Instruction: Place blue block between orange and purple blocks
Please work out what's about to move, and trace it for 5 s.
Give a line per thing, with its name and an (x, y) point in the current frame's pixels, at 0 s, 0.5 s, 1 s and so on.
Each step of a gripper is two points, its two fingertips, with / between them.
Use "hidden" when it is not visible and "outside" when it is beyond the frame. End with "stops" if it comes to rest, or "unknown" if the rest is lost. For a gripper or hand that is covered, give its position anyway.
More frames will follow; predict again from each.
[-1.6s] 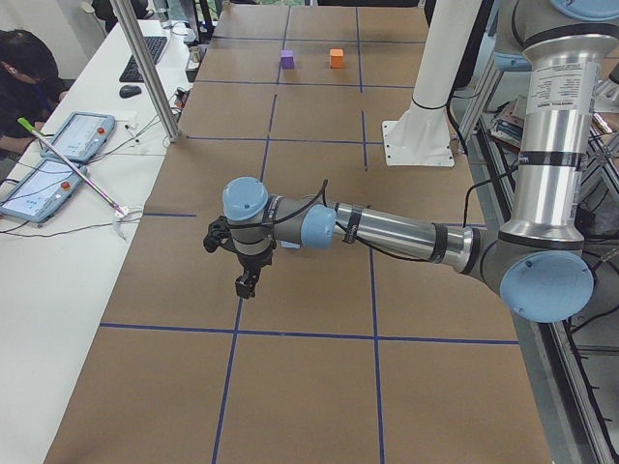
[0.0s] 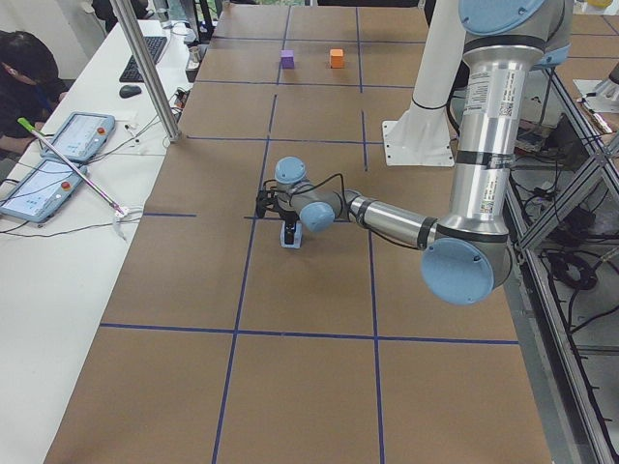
light blue block: (291, 236) (291, 236) (286, 201) (284, 164) (297, 146) (305, 138) (307, 139) hidden hidden hidden (307, 139)
left gripper: (289, 243)/(291, 232) (293, 243)/(294, 232) (289, 208)/(290, 198) (287, 172)/(287, 162) (300, 153)/(300, 144) (304, 141)/(305, 133) (292, 151)/(293, 144) (265, 185)/(269, 180) (252, 224)/(257, 220) (261, 270)/(266, 265) (270, 311)/(274, 305)
right gripper: outside outside outside outside outside outside outside outside (312, 38)/(312, 33) (312, 77)/(312, 71) (311, 112)/(311, 106)

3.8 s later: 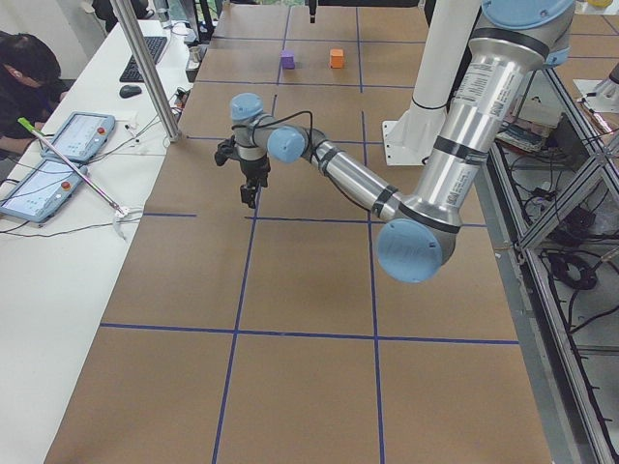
light blue block: hidden hidden (307, 139) (307, 139) (307, 139) (307, 139) (302, 120) (295, 90) (305, 68) (313, 52) (314, 55)
left gripper: (249, 207)/(253, 203) (258, 253)/(262, 248) (267, 299)/(271, 294) (270, 311)/(274, 306) stops
right gripper: (312, 23)/(312, 19) (312, 62)/(312, 57) (312, 101)/(312, 95) (311, 119)/(311, 113) (310, 130)/(310, 123) (309, 141)/(309, 133) (304, 126)/(304, 117) (296, 95)/(296, 87) (307, 73)/(307, 65) (315, 56)/(315, 49) (313, 54)/(313, 48)

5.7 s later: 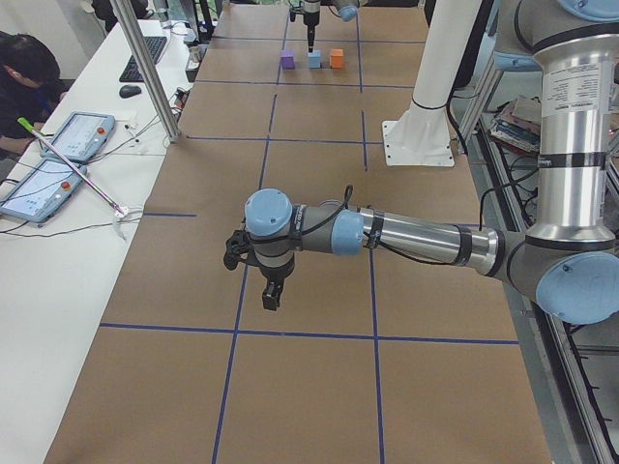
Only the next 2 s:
left gripper: (270, 309)/(274, 304) (275, 317)/(279, 311) (280, 325)/(284, 319) (286, 333)/(289, 327) (286, 334)/(290, 328)

